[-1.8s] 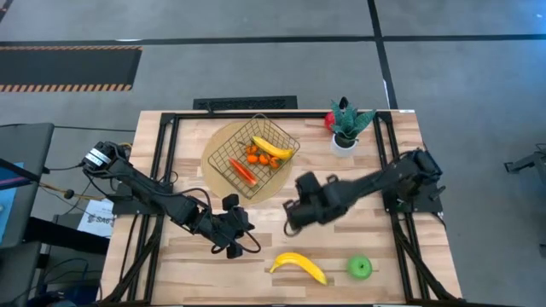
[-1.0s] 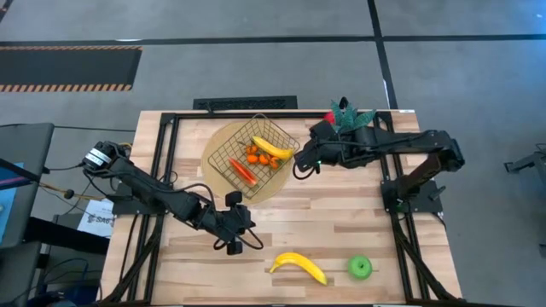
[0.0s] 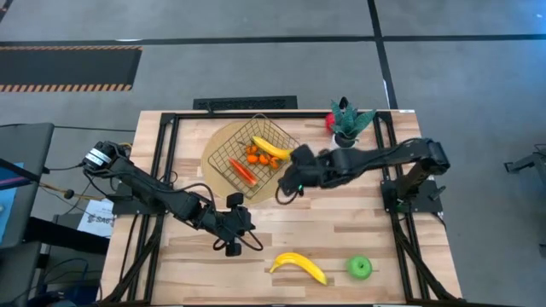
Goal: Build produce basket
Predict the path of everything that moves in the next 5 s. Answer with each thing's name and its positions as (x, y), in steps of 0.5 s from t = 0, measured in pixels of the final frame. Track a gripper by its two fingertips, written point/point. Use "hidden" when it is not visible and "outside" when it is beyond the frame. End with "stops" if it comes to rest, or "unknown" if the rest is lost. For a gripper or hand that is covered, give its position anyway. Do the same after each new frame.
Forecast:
robot's left gripper: (255, 228)/(255, 228) (255, 229)/(255, 229) (256, 227)/(256, 227) (258, 222)/(258, 222) (272, 190)/(272, 190) (268, 165)/(268, 165) (265, 164)/(265, 164) (263, 164)/(263, 164) (263, 168)/(263, 168) stops
robot's right gripper: (293, 167)/(293, 167) (306, 188)/(306, 188) (313, 193)/(313, 193) (310, 183)/(310, 183) (295, 130)/(295, 130) (324, 72)/(324, 72) (322, 88)/(322, 88) (317, 98)/(317, 98) (312, 102)/(312, 102) (307, 113)/(307, 113) (317, 108)/(317, 108)

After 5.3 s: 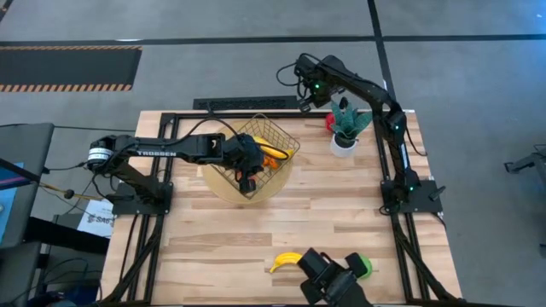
red pomegranate: (334, 122) (334, 122) (334, 122) (334, 122) (334, 122) (330, 125) (321, 132) (312, 139) (310, 142) (314, 142) (317, 146)
robot's right gripper: (319, 107)/(319, 107) (323, 105)/(323, 105) (330, 98)/(330, 98) (343, 97)/(343, 97) (353, 109)/(353, 109) (343, 119)/(343, 119) (326, 129)/(326, 129) (314, 129)/(314, 129) (307, 92)/(307, 92) (298, 114)/(298, 114) (316, 130)/(316, 130)

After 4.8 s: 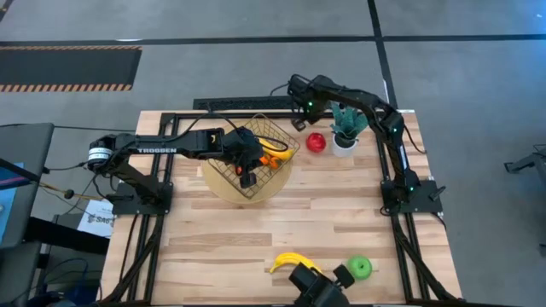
red pomegranate: (316, 142) (318, 152) stops
wire basket: (254, 157) (251, 161) (248, 163) (247, 164) (247, 164) (247, 164) (247, 164) (247, 164) (247, 164) (242, 163) (236, 163)
yellow banana: (272, 149) (270, 157) (269, 162) (269, 163) (269, 163) (269, 163) (269, 163) (269, 163) (269, 163) (263, 160) (257, 156)
bunch of small oranges: (261, 157) (257, 163) (255, 167) (254, 168) (254, 168) (254, 168) (254, 168) (254, 168) (254, 168) (250, 166) (245, 164)
watermelon slice: (243, 172) (236, 174) (232, 176) (231, 177) (231, 177) (231, 177) (231, 177) (231, 177) (231, 177) (228, 177) (224, 177)
robot's right gripper: (311, 124)/(311, 124) (312, 141)/(312, 141) (312, 151)/(312, 151) (316, 132)/(316, 132) (324, 135)/(324, 135) (315, 149)/(315, 149) (315, 142)/(315, 142) (313, 159)/(313, 159) (307, 151)/(307, 151) (311, 150)/(311, 150) (316, 140)/(316, 140)

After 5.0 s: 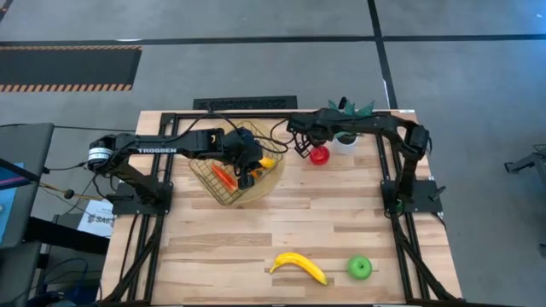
red pomegranate: (319, 155) (319, 156) (319, 155) (321, 157) (323, 158) (325, 159) stops
robot's left gripper: (261, 166)/(261, 166) (261, 166)/(261, 166) (261, 166)/(261, 166) (261, 166)/(261, 166) (261, 166)/(261, 166) (269, 170)/(269, 170) (284, 173)/(284, 173) (300, 161)/(300, 161) (311, 160)/(311, 160) (311, 148)/(311, 148) (315, 154)/(315, 154)
robot's right gripper: (316, 140)/(316, 140) (316, 160)/(316, 160) (314, 149)/(314, 149) (321, 147)/(321, 147) (319, 166)/(319, 166) (331, 166)/(331, 166) (340, 183)/(340, 183) (344, 183)/(344, 183) (341, 182)/(341, 182) (339, 172)/(339, 172) (337, 168)/(337, 168)

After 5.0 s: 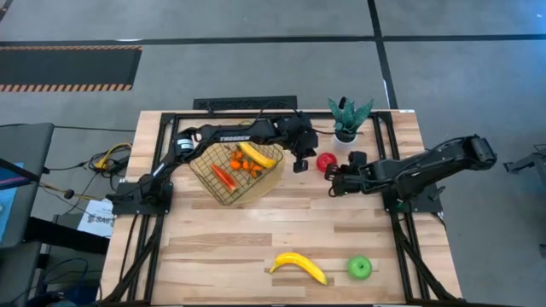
red pomegranate: (327, 163) (327, 163) (327, 162) (327, 161) (325, 160) (323, 158) (318, 157) (312, 149) (305, 136) (282, 136) (255, 146)
robot's left gripper: (315, 154)/(315, 154) (314, 158)/(314, 158) (315, 159)/(315, 159) (313, 151)/(313, 151) (313, 151)/(313, 151) (317, 152)/(317, 152) (317, 151)/(317, 151) (308, 148)/(308, 148) (304, 131)/(304, 131) (271, 137)/(271, 137) (248, 147)/(248, 147)
robot's right gripper: (337, 168)/(337, 168) (332, 168)/(332, 168) (331, 174)/(331, 174) (333, 169)/(333, 169) (334, 167)/(334, 167) (328, 163)/(328, 163) (322, 161)/(322, 161) (318, 151)/(318, 151) (309, 140)/(309, 140) (287, 133)/(287, 133) (263, 141)/(263, 141)

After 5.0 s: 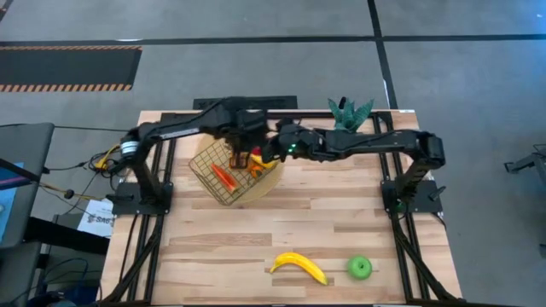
red pomegranate: (255, 146) (249, 158) (243, 171) (239, 175) (237, 177) stops
robot's left gripper: (248, 147)/(248, 147) (232, 163)/(232, 163) (235, 167)/(235, 167) (235, 165)/(235, 165) (223, 144)/(223, 144) (190, 142)/(190, 142) (185, 141)/(185, 141) (186, 144)/(186, 144) (185, 141)/(185, 141) stops
robot's right gripper: (263, 141)/(263, 141) (243, 159)/(243, 159) (247, 167)/(247, 167) (249, 167)/(249, 167) (270, 158)/(270, 158) (294, 182)/(295, 182) (304, 247)/(304, 247) (294, 264)/(296, 262) (293, 269)/(302, 257) (299, 270)/(308, 258) (304, 276)/(312, 264)

